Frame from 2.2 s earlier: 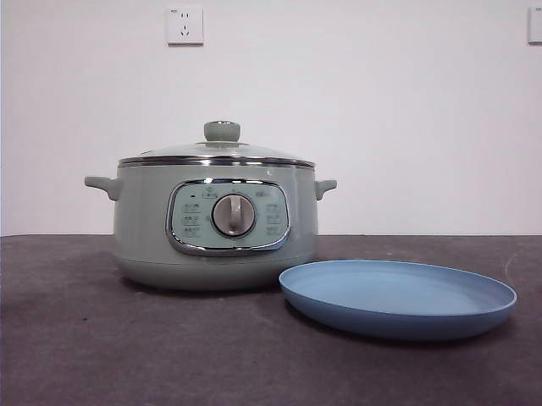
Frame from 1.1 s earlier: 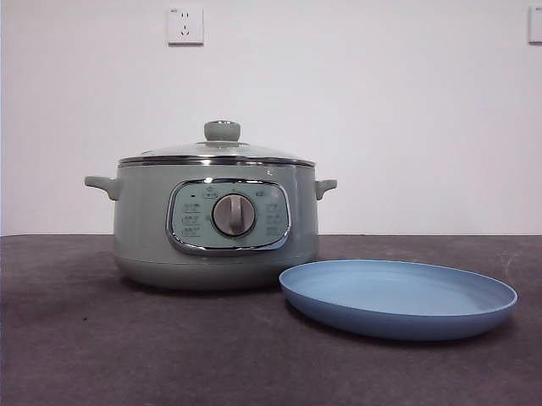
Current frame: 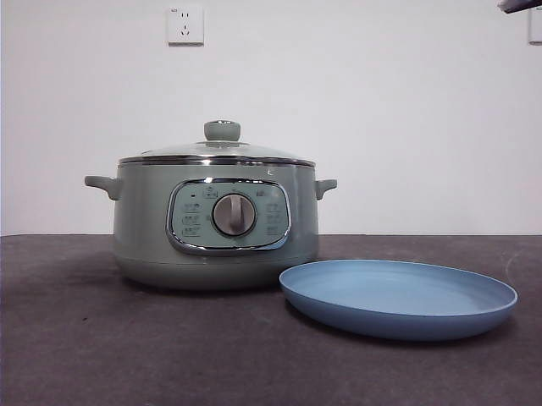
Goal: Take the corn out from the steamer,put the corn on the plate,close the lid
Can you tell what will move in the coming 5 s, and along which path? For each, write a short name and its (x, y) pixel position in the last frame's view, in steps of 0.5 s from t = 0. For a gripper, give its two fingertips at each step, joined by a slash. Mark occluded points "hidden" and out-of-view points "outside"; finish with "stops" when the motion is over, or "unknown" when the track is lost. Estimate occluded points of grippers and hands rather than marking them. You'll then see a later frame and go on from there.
glass lid with knob: (217, 148) (217, 148) (217, 148) (217, 148) (217, 148) (217, 148) (217, 148) (217, 145) (215, 104) (188, 51) hidden
left gripper: outside outside (186, 87)/(233, 68) (194, 120)/(241, 112) (202, 136)/(252, 131) (206, 140)/(242, 137) (213, 140)/(242, 137) (213, 136)/(241, 133) (209, 87)/(239, 84) (182, 32)/(212, 30) outside
right gripper: (500, 8)/(478, 0) (500, 8)/(478, 0) (500, 8)/(478, 0) (500, 8)/(478, 0) (500, 8)/(478, 0) (500, 8)/(478, 0) (500, 8)/(478, 0) (500, 8)/(478, 0) (499, 10)/(477, 0) (458, 26)/(426, 0) (371, 47)/(322, 2)

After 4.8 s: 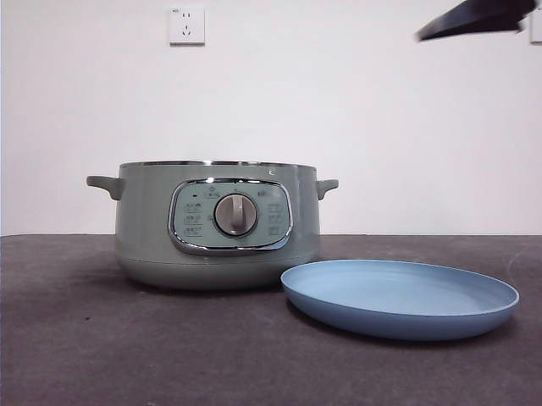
yellow corn cob: hidden hidden hidden hidden hidden hidden (346, 18) (390, 98) (402, 228) (409, 283) (405, 284)
right gripper: (417, 36)/(377, 0) (315, 61)/(255, 6) (248, 122)/(182, 104) (266, 216)/(196, 213) (258, 235)/(212, 233) (276, 137)/(248, 136) (357, 20)/(322, 24) (398, 101)/(360, 111) (406, 225)/(368, 235) (416, 281)/(369, 286) (440, 194)/(374, 177)

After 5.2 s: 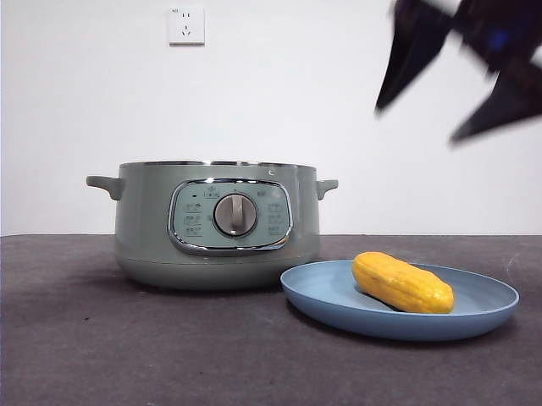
glass lid with knob: hidden (171, 87) (193, 117) (205, 128) (213, 134) (214, 145) stops
left gripper: outside (168, 64)/(200, 58) (189, 100)/(220, 95) (201, 112)/(230, 107) (209, 121)/(237, 116) (211, 134)/(240, 131) (212, 138)/(240, 136) (206, 141)/(240, 138) (193, 102)/(234, 86) (177, 54)/(228, 21) (135, 7)/(184, 1)

